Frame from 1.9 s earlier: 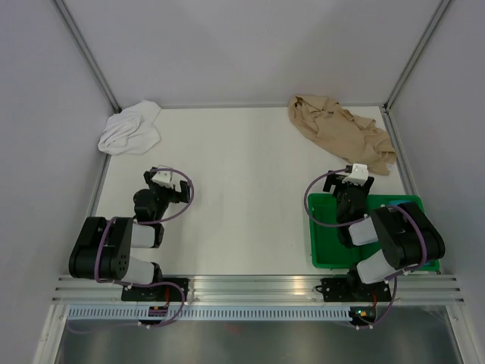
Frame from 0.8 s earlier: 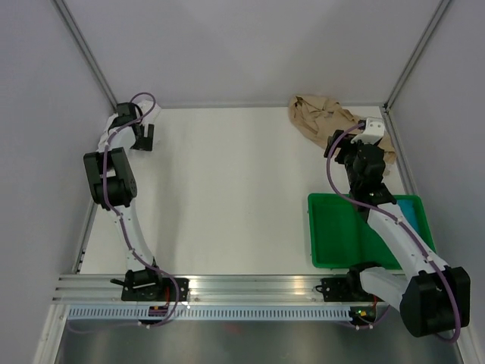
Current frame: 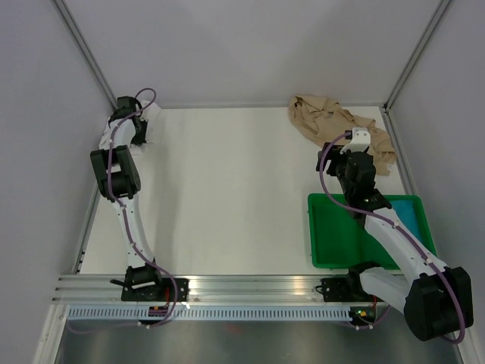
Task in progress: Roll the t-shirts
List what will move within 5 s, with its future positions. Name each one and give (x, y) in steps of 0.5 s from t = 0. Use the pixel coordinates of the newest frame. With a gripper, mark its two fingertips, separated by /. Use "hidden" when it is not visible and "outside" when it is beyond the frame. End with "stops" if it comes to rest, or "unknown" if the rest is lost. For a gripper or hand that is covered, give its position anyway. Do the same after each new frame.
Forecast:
white t-shirt: (130, 129) (161, 163) (212, 194) (224, 201) (214, 184) (201, 160) (210, 152) (245, 161) (257, 163) (254, 168) (197, 156)
robot's left gripper: (141, 145)/(141, 145) (168, 159)/(168, 159) (184, 144)/(184, 144) (195, 164)/(195, 164) (197, 165)/(197, 165) (146, 123)/(171, 133) (153, 136)/(176, 143) (156, 164)/(177, 169) (152, 172)/(174, 176) (151, 172)/(173, 176) (135, 136)/(161, 145)
robot's right gripper: (320, 152)/(342, 153) (301, 153)/(321, 150) (238, 176)/(253, 161) (209, 205)/(226, 190) (195, 177)/(196, 177) (170, 138)/(170, 138) (271, 126)/(284, 123) (253, 160)/(273, 155) (211, 183)/(224, 177) (204, 174)/(204, 174) (227, 104)/(227, 104)

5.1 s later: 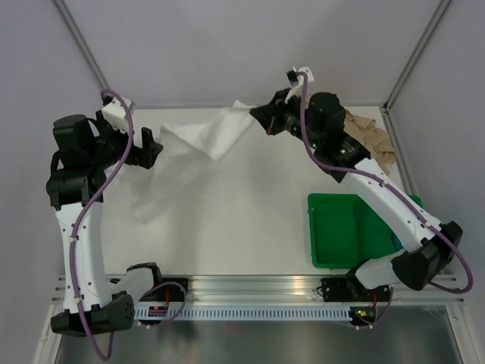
white t-shirt: (186, 154) (205, 196) (208, 192) (206, 188) (208, 184) (209, 183) (249, 162) (258, 156) (258, 159) (261, 175) (260, 178)
robot's left gripper: (136, 135)/(162, 145) (159, 201)/(175, 207) (158, 203)/(175, 210) (157, 208)/(174, 218) (161, 208)/(170, 215) (162, 205)/(175, 215) (172, 198)/(187, 210) (176, 199)/(191, 211) (184, 198)/(197, 212) (247, 208)/(249, 229) (264, 223)/(264, 235)
robot's right gripper: (250, 111)/(250, 111) (270, 187)/(270, 187) (243, 120)/(262, 117) (244, 182)/(262, 177) (230, 191)/(242, 188) (239, 187)/(239, 187) (256, 126)/(270, 126) (282, 176)/(294, 175) (285, 185)/(285, 185) (285, 207)/(285, 207) (284, 209)/(284, 209)

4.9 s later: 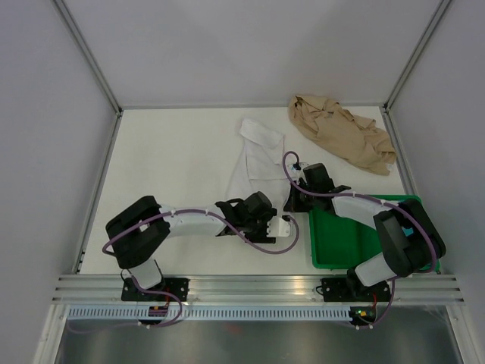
white t-shirt: (260, 178) (261, 177) (252, 171) (233, 179) (228, 187) (227, 187) (225, 186) (238, 173) (245, 162) (241, 147) (237, 132)
robot's left gripper: (263, 222)/(262, 237) (257, 216)/(257, 216) (182, 164)/(182, 164) (157, 195)/(157, 195) (160, 206)/(160, 206) (160, 206)/(160, 206) (160, 205)/(160, 205) (133, 168)/(133, 168) (109, 148)/(109, 148) (144, 130)/(144, 130) (111, 79)/(111, 79)
robot's right gripper: (284, 209)/(284, 209) (288, 207)/(288, 207) (294, 203)/(294, 203) (287, 207)/(290, 207) (269, 205)/(280, 203) (262, 217)/(272, 217) (263, 215)/(263, 215) (296, 134)/(296, 134) (312, 140)/(312, 140) (271, 94)/(271, 94) (304, 49)/(304, 49)

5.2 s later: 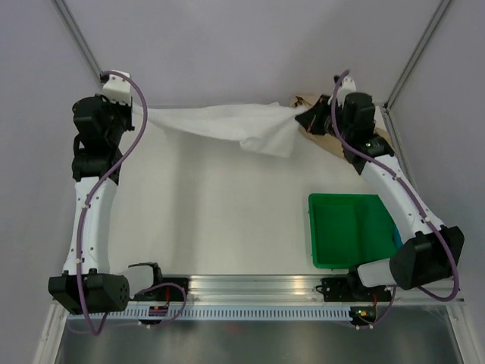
white t-shirt: (235, 127) (231, 147) (226, 167) (223, 174) (222, 171) (221, 171) (221, 169) (220, 166) stops
robot's left gripper: (125, 103)/(125, 103) (133, 192)/(133, 192) (136, 208)/(136, 208) (139, 188)/(139, 188) (143, 184)/(143, 184) (144, 184)/(144, 184) (144, 184)/(144, 184) (144, 172)/(144, 172) (145, 168)/(145, 168) stops
robot's right gripper: (297, 117)/(297, 117) (288, 208)/(288, 208) (283, 206)/(283, 206) (282, 187)/(282, 187) (273, 197)/(286, 196) (267, 215)/(275, 215) (272, 208)/(272, 208) (280, 176)/(280, 176) (281, 174)/(281, 174) (282, 173)/(282, 173) (283, 170)/(283, 170)

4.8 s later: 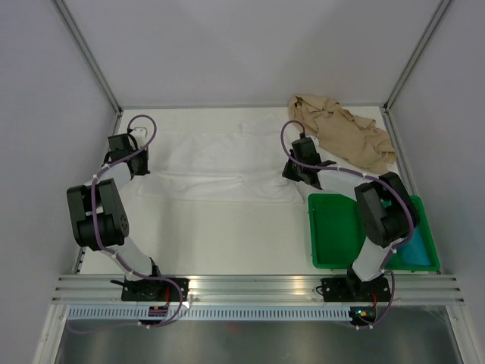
white t-shirt: (220, 165) (220, 165) (220, 165) (219, 164) (215, 174) (215, 199) stops
robot's left gripper: (147, 168)/(147, 168) (141, 167)/(155, 167) (133, 176)/(150, 177) (140, 188)/(150, 188) (139, 196)/(139, 196) (134, 227)/(134, 227) (130, 214)/(139, 216) (134, 204)/(147, 206) (140, 205)/(152, 208) (147, 205)/(147, 205) (146, 202)/(146, 202)
robot's right gripper: (284, 172)/(284, 172) (279, 164)/(288, 166) (288, 180)/(298, 180) (289, 190)/(296, 190) (291, 197)/(291, 197) (293, 229)/(293, 229) (285, 218)/(293, 217) (280, 208)/(286, 207) (279, 208)/(284, 208) (281, 209)/(281, 209) (283, 207)/(283, 207)

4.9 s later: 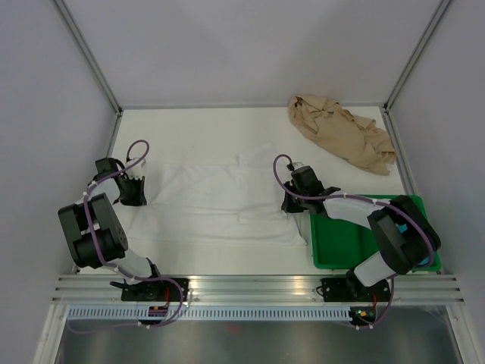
white t-shirt: (217, 202) (217, 201) (217, 201) (217, 201) (217, 202) (217, 202) (217, 209) (217, 215) stops
robot's left gripper: (146, 202)/(146, 202) (139, 198)/(147, 199) (134, 173)/(149, 174) (140, 161)/(155, 161) (153, 165)/(154, 164) (151, 162)/(151, 162) (145, 175)/(145, 175) (146, 189)/(146, 189) (143, 193)/(143, 193) (141, 195)/(141, 195) (134, 192)/(143, 194)
robot's right gripper: (283, 207)/(283, 207) (280, 200)/(289, 198) (268, 151)/(284, 150) (263, 149)/(276, 149) (270, 151)/(270, 151) (276, 159)/(276, 159) (286, 174)/(286, 174) (286, 191)/(286, 191) (286, 200)/(286, 200) (285, 208)/(285, 208) (284, 209)/(284, 209)

